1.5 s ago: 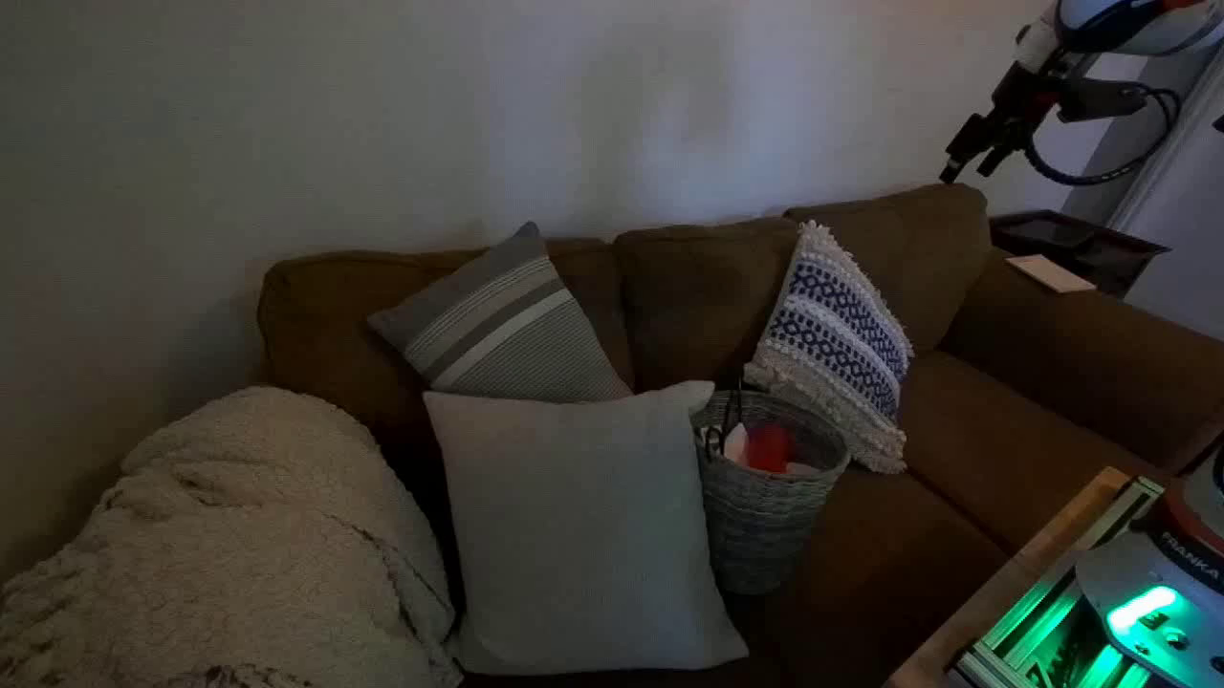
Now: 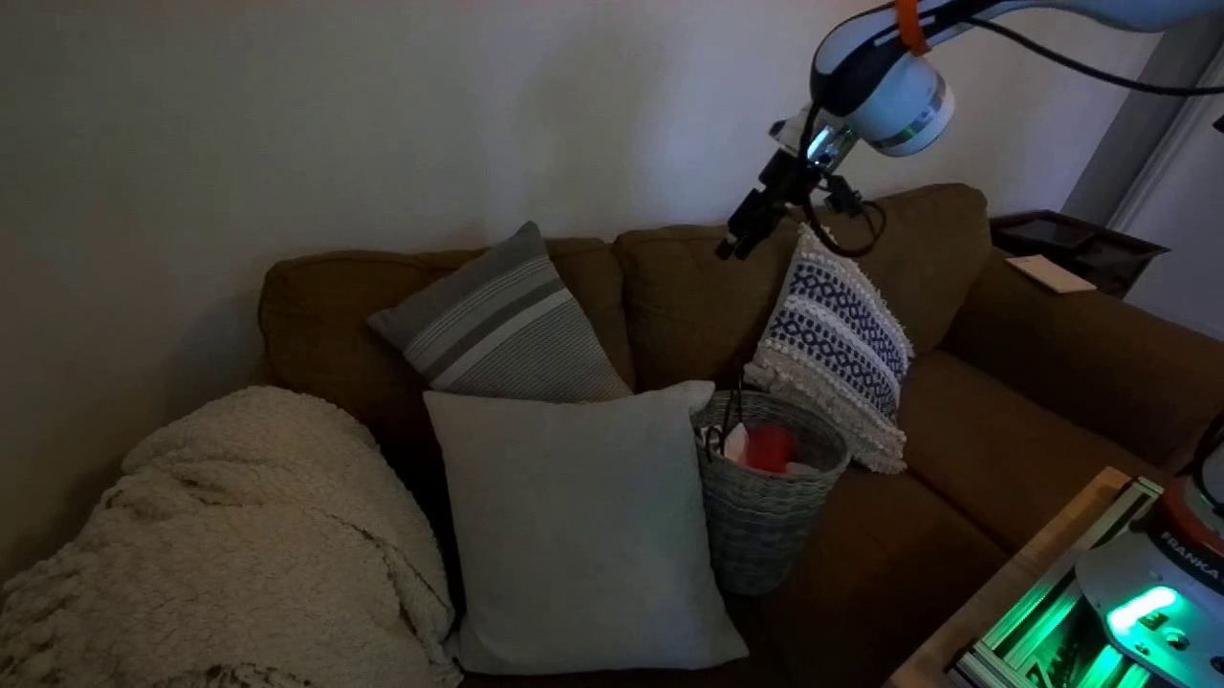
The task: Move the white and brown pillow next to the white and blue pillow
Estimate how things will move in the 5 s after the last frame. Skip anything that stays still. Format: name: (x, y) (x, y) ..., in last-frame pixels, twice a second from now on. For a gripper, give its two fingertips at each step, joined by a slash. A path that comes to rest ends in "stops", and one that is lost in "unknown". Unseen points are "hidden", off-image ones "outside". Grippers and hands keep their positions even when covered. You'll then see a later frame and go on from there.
white and brown pillow: (579, 531) (579, 531) (579, 531) (579, 531) (579, 531) (579, 531) (579, 537) (569, 542) (537, 476) (503, 405) (474, 325)
robot gripper: (723, 256)/(740, 256) (702, 274)/(715, 272) (672, 342)/(677, 327) (653, 416)/(644, 386) (659, 400)/(644, 389) (671, 416)/(652, 397) (667, 436)/(658, 420) (630, 429)/(631, 415) (592, 353)/(596, 342) (555, 274)/(561, 264) (524, 187)/(532, 180)

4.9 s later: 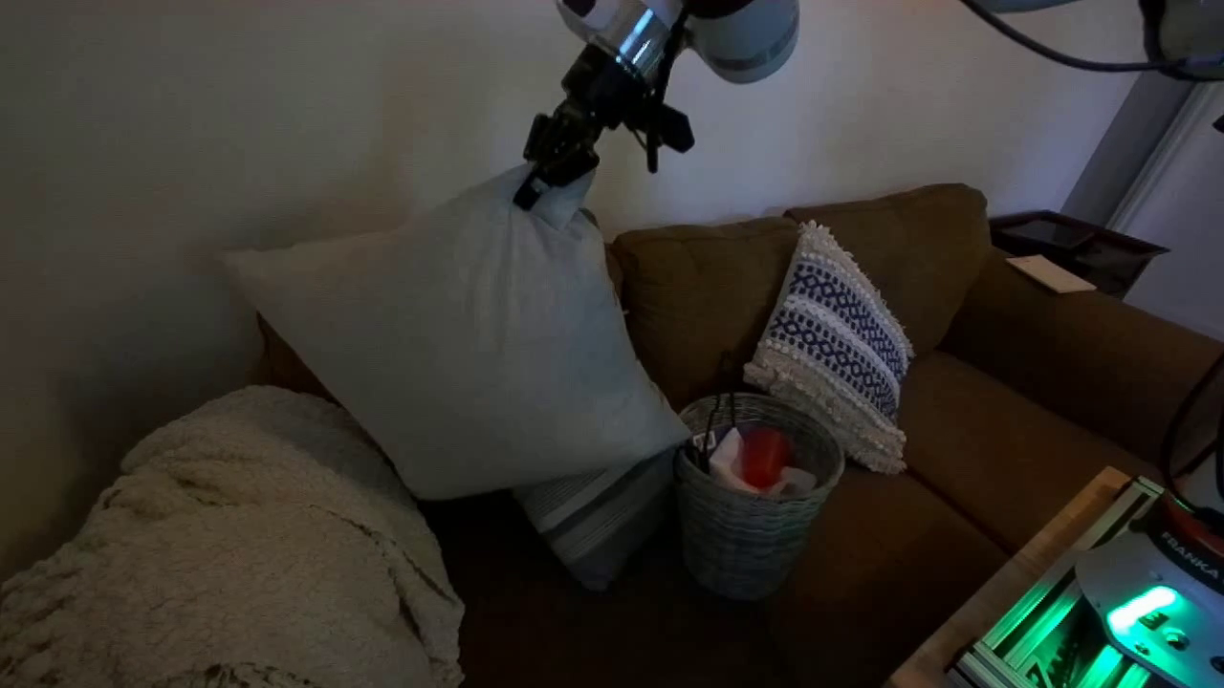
white and brown pillow: (474, 344) (545, 240) (683, 171) (840, 156) (901, 168) (924, 202) (1068, 214) (1099, 322) (1086, 385) (1042, 409) (990, 425)
robot gripper: (522, 204)/(530, 197) (584, 79)/(592, 70) (723, 9)/(731, 8) outside outside (979, 56)/(988, 49) (1103, 80)/(1114, 74) (1160, 186)/(1170, 180) (1160, 247)/(1169, 241) (1110, 278)/(1118, 271) (1033, 292)/(1040, 285)

